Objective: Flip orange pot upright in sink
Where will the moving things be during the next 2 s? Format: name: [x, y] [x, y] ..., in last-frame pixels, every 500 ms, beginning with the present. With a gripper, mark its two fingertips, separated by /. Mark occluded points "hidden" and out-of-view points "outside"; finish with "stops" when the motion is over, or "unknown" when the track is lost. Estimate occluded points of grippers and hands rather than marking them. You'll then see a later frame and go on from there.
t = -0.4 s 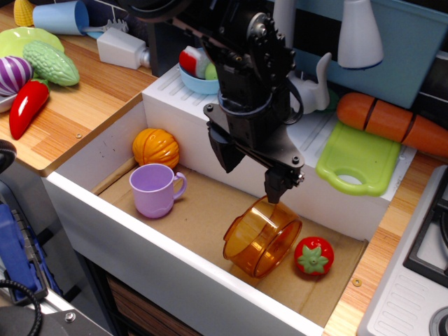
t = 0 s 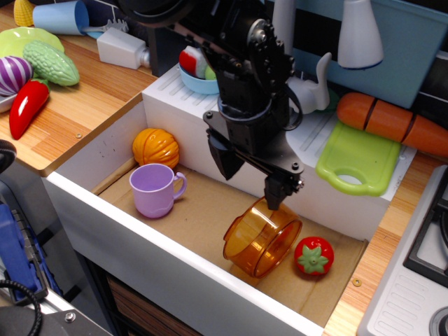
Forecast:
transparent orange pot: [262, 237] [262, 237] [261, 237] [257, 236] [253, 236]
black robot gripper: [227, 179]/[273, 209] [234, 196]/[280, 218] [237, 209]/[276, 223] [253, 222]/[279, 231] [268, 236]/[282, 239]

